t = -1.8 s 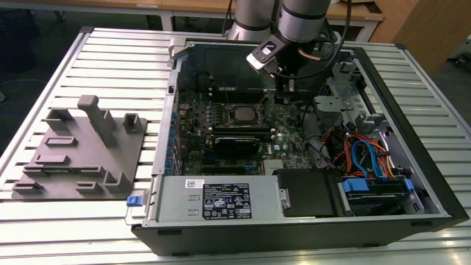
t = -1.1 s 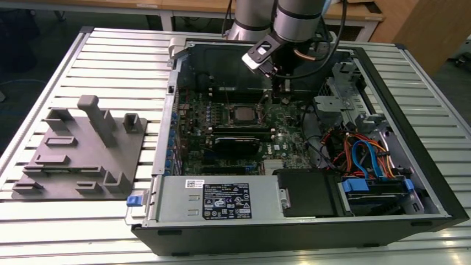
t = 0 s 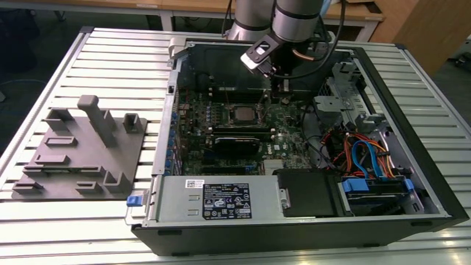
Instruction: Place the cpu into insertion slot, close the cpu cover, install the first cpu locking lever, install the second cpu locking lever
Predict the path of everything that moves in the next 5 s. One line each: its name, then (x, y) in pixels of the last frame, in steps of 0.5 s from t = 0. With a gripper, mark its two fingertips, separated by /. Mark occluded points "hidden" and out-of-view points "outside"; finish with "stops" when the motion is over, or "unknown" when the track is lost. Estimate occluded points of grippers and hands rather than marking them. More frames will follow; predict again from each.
metal cpu socket cover: (263, 106) (262, 106) (262, 106) (262, 106) (262, 106) (261, 106) (261, 105) (260, 105) (260, 105) (252, 109) (244, 113)

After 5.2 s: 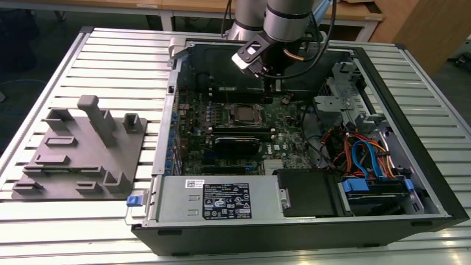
gripper: (265, 107)/(265, 107) (265, 107)/(265, 107) (265, 107)/(265, 107) (265, 107)/(265, 107) (265, 107)/(265, 107) (263, 107)/(263, 107) (258, 108)/(258, 108) (251, 109)/(251, 109) (247, 110)/(247, 110) (244, 111)/(244, 110) (243, 111)/(243, 111)

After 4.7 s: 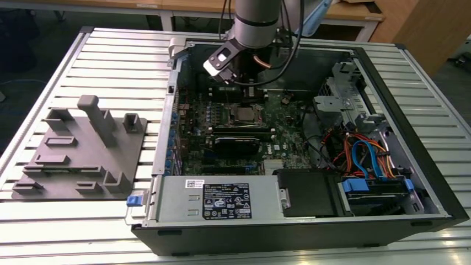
gripper: (243, 111)/(243, 110) (242, 111)/(242, 111) (240, 112)/(240, 112) (238, 113)/(238, 112) (237, 114)/(237, 114) (235, 116)/(235, 115) stops

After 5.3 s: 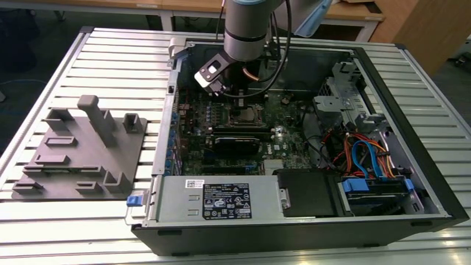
gripper: (234, 118)/(234, 118) (234, 118)/(234, 118) (235, 118)/(235, 117) (235, 117)/(235, 117) (236, 117)/(236, 117) (238, 117)/(238, 117) (242, 117)/(242, 117) stops

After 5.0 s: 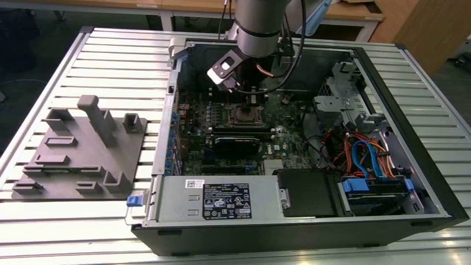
gripper: (244, 116)/(244, 116) (245, 113)/(245, 113) (246, 110)/(245, 110) (246, 106)/(246, 106) stops

